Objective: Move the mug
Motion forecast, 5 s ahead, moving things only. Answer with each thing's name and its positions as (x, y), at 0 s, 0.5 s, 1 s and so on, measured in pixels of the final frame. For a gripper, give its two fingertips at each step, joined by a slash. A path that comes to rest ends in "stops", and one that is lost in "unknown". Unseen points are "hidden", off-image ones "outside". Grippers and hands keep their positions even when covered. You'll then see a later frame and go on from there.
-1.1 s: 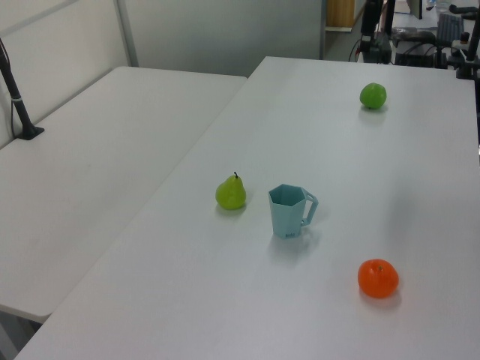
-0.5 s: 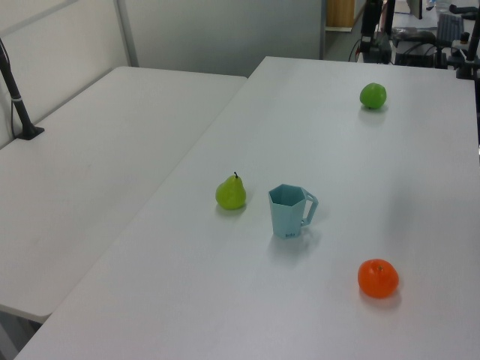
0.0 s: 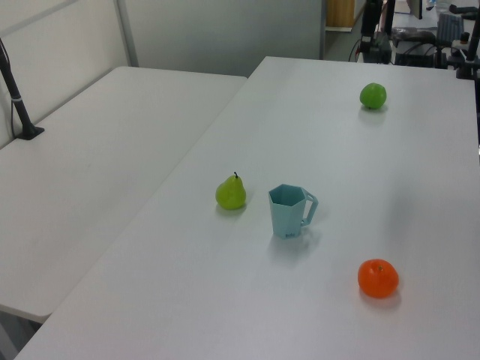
gripper: (368, 40)/(364, 52) (368, 41)/(364, 52) (363, 42)/(365, 55) (353, 58)/(362, 72) (339, 88)/(352, 102) (322, 132)/(331, 150) (309, 170)/(318, 190) (306, 189)/(313, 210) (306, 197)/(311, 215) (307, 204)/(310, 215) (307, 207)/(309, 213)

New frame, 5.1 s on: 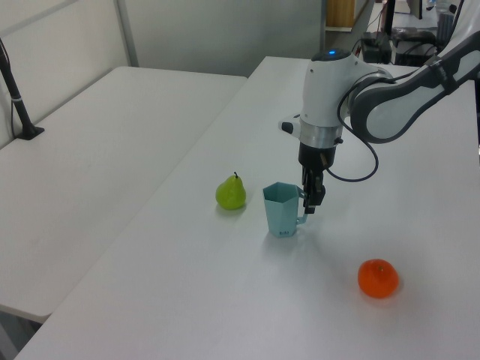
light blue hexagonal mug: (284, 209) (282, 204) (281, 177) (296, 121) (323, 91) (344, 90) (355, 107) (349, 126) (351, 134) stops
gripper: (307, 207)/(309, 213) (305, 203)/(307, 208) (301, 182)/(301, 187) (320, 124)/(320, 129) (347, 89)/(346, 93) (369, 89)/(370, 93) (377, 107)/(378, 111) (370, 127)/(370, 131) (370, 133)/(370, 137) (372, 123)/(372, 138) (378, 82)/(375, 95)

